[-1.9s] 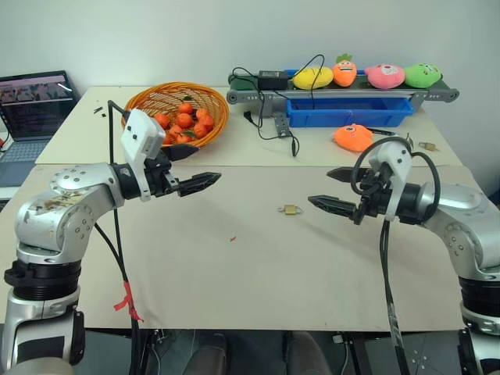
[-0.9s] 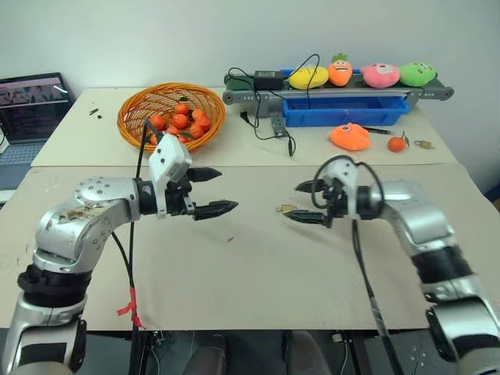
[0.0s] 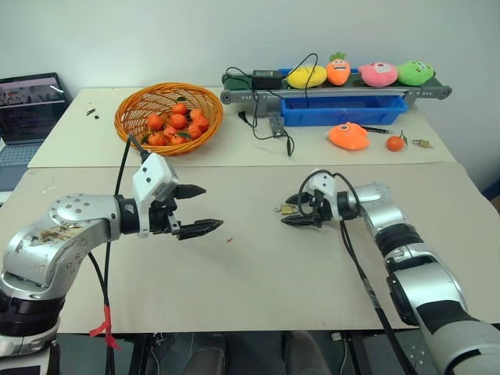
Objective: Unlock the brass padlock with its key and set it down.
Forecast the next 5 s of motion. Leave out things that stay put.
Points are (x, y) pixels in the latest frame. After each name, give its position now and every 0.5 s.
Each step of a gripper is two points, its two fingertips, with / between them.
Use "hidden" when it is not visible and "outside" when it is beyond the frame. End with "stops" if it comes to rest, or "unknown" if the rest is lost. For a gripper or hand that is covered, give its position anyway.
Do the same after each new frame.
brass padlock: (288, 209) (285, 207) (282, 205) (280, 203) (279, 199) (278, 197) (278, 197) (277, 197) (276, 201) (281, 190) (284, 190)
small silver key: (277, 209) (273, 207) (269, 204) (265, 201) (264, 197) (263, 194) (263, 193) (263, 194) (261, 198) (265, 185) (268, 186)
left gripper: (206, 191)/(223, 222) (221, 192)/(233, 212) (236, 193)/(243, 202) (251, 195)/(255, 196) (259, 199)/(262, 200) (259, 197)/(263, 197) (264, 193)/(267, 193) (267, 192)/(269, 193) (265, 196)/(266, 197) (258, 207)/(260, 208) (251, 185)/(254, 185)
right gripper: (284, 201)/(280, 220) (281, 199)/(278, 217) (278, 197)/(275, 214) (276, 195)/(273, 212) (275, 191)/(271, 208) (275, 189)/(270, 206) (274, 188)/(270, 205) (274, 189)/(270, 206) (272, 193)/(268, 210) (276, 181)/(272, 198) (280, 181)/(275, 198)

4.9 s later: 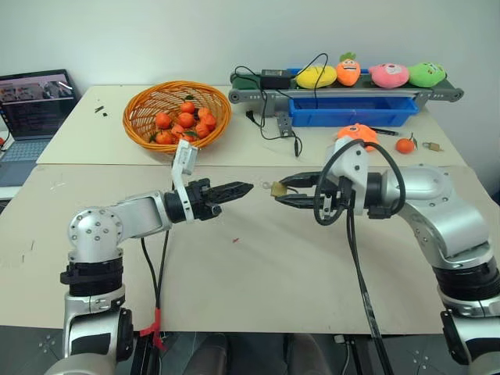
left gripper: (252, 186)/(254, 185) (250, 183)/(254, 182) (265, 186)/(270, 185) (277, 187)/(283, 186) (278, 187)/(282, 186) (277, 188)/(280, 187) (275, 185)/(277, 184) (273, 184)/(275, 183) (274, 183)/(277, 182) stops
right gripper: (279, 181)/(274, 198) (284, 180)/(280, 196) (278, 182)/(273, 199) (274, 182)/(269, 200) (273, 182)/(269, 199) (279, 178)/(272, 206) (305, 184)/(294, 217) (297, 193)/(293, 204) (290, 196)/(288, 198) (286, 192)/(285, 194) (286, 188)/(285, 190)

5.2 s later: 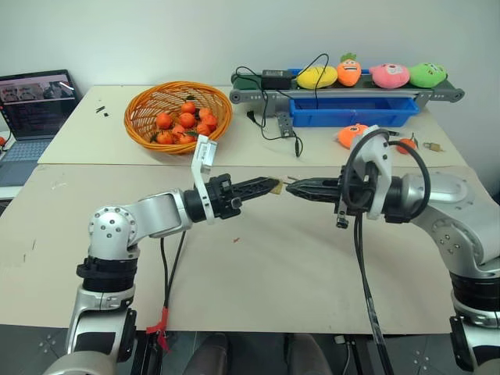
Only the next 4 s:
brass padlock: (281, 186) (279, 187) (280, 187) (263, 197) (236, 215) (250, 226) (252, 231) stops
left gripper: (277, 182)/(280, 181) (275, 185)/(277, 184) (277, 185)/(279, 184) (260, 195)/(262, 195) (234, 213)/(237, 213) (247, 223)/(250, 223) (246, 222)/(250, 225) (232, 208)/(242, 219) (219, 193)/(234, 214)
right gripper: (287, 187)/(285, 189) (288, 187)/(287, 189) (293, 177)/(291, 179) (311, 175)/(309, 177) (304, 173)/(302, 175) (302, 176)/(300, 177) (302, 176)/(299, 182) (305, 173)/(298, 191) (309, 169)/(296, 199)

